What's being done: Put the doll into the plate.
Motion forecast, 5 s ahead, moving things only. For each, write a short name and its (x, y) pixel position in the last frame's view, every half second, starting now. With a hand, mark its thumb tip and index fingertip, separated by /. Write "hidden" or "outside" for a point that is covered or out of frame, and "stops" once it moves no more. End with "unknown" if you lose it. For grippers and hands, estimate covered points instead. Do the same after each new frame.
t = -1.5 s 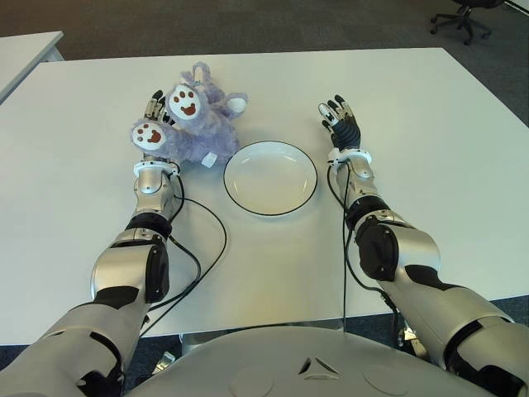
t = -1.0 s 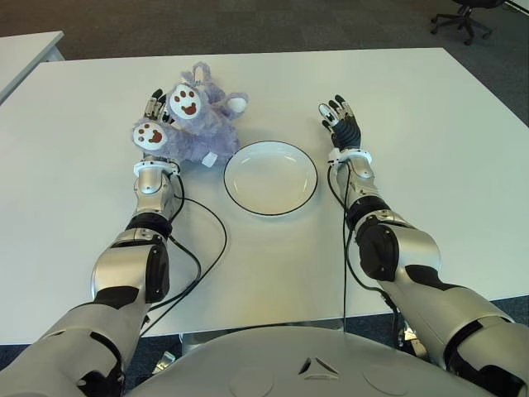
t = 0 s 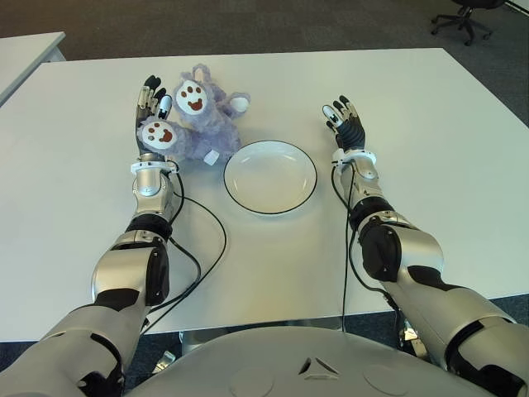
purple plush rabbit: (200, 122) (200, 122) (201, 122) (200, 122) (200, 122) (199, 122) (196, 123) (191, 124) (188, 125) stops
left robot hand: (167, 97)/(152, 76) (162, 94)/(148, 69) (158, 92)/(145, 62) (161, 94)/(147, 57) (165, 97)/(151, 54) (169, 99)/(155, 50) (183, 109)/(169, 49) (198, 121)/(181, 53) (203, 122)/(192, 65) (203, 119)/(196, 70) (194, 112)/(182, 73)

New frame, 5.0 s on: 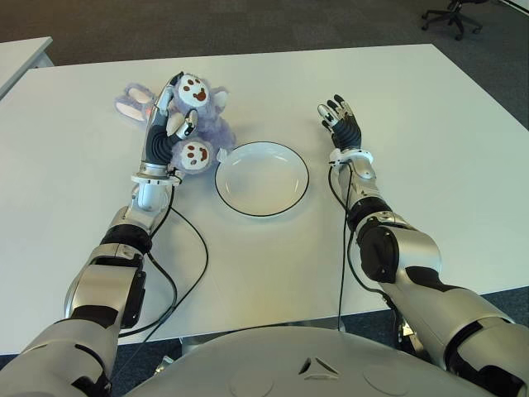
purple plush rabbit: (186, 122) (188, 123) (190, 123) (191, 123) (193, 124) (191, 125) (189, 126) (189, 126) (187, 127) (185, 129) (181, 133)
left robot hand: (194, 112)/(182, 73) (191, 112)/(182, 76) (188, 112)/(183, 79) (187, 112)/(184, 81) (195, 114)/(189, 79) (200, 115)/(194, 77) (202, 116)/(197, 77) (203, 116)/(199, 75) (203, 119)/(200, 72) (205, 123)/(205, 76) (207, 136)/(210, 89)

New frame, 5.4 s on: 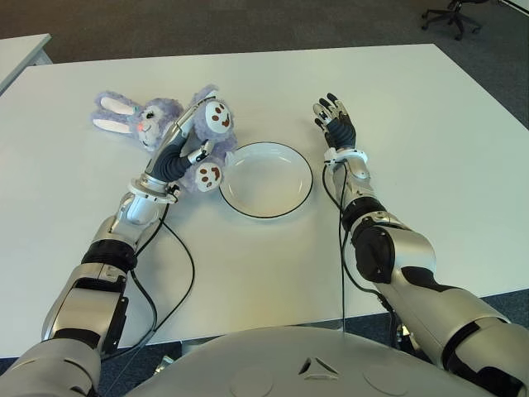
purple plush rabbit: (179, 134) (179, 135) (180, 134) (182, 132) (187, 130) (190, 128) stops
left robot hand: (209, 142)/(215, 97) (209, 144)/(216, 100) (208, 144)/(213, 102) (207, 138)/(202, 101) (208, 135)/(205, 95) (209, 133)/(207, 91) (211, 133)/(210, 91) (217, 131)/(212, 92) (223, 134)/(214, 92) stops

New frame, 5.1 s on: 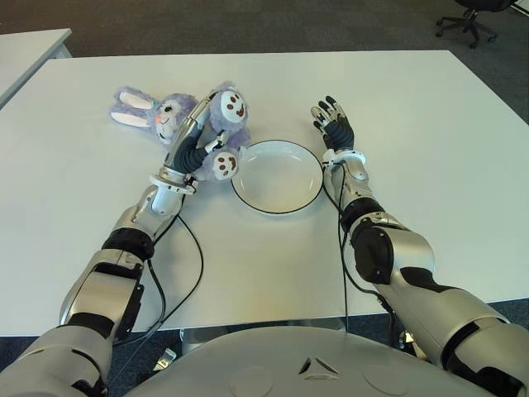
purple plush rabbit: (194, 127) (195, 127) (195, 126) (196, 124) (197, 123) (198, 122) (200, 120) stops
left robot hand: (226, 133)/(217, 92) (231, 130)/(221, 92) (236, 127)/(225, 92) (241, 125)/(232, 87) (248, 124)/(241, 85) (253, 121)/(245, 86) (256, 118)/(247, 86) (258, 113)/(246, 87) (253, 104)/(238, 90) (253, 99)/(235, 89) (253, 96)/(234, 86)

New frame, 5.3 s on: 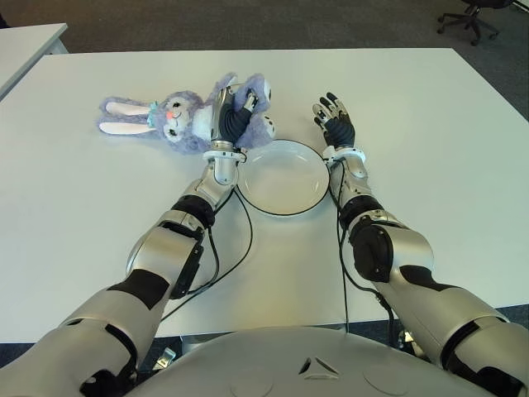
purple plush rabbit: (200, 117) (199, 116) (197, 115) (196, 115) (195, 115) (194, 114) (193, 110) (195, 103) (200, 95) (206, 85) (211, 74)
left robot hand: (254, 93)/(233, 85) (251, 91)/(232, 85) (248, 89)/(230, 83) (248, 88)/(229, 83) (247, 88)/(229, 82) (247, 86)/(227, 80) (245, 80)/(225, 74) (245, 73)/(225, 66) (249, 66)/(227, 58) (257, 56)/(232, 46) (268, 45)/(241, 34)

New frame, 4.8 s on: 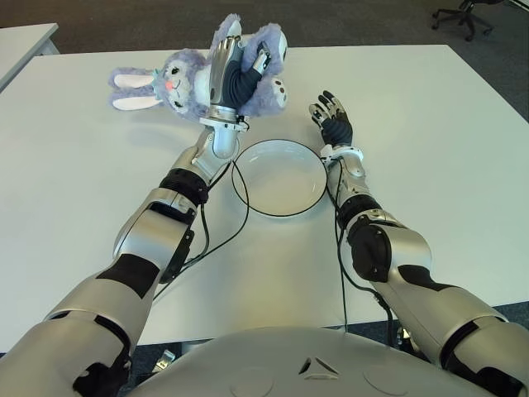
purple plush rabbit: (211, 76) (214, 67) (224, 71) (236, 84) (246, 93) (252, 98) (255, 99) (260, 101) (263, 102) stops
left robot hand: (264, 48)/(238, 36) (274, 35)/(246, 23) (285, 33)/(256, 21) (295, 41)/(267, 27) (307, 49)/(278, 34) (312, 53)/(284, 39) (316, 54)/(289, 40) (321, 57)/(294, 42) stops

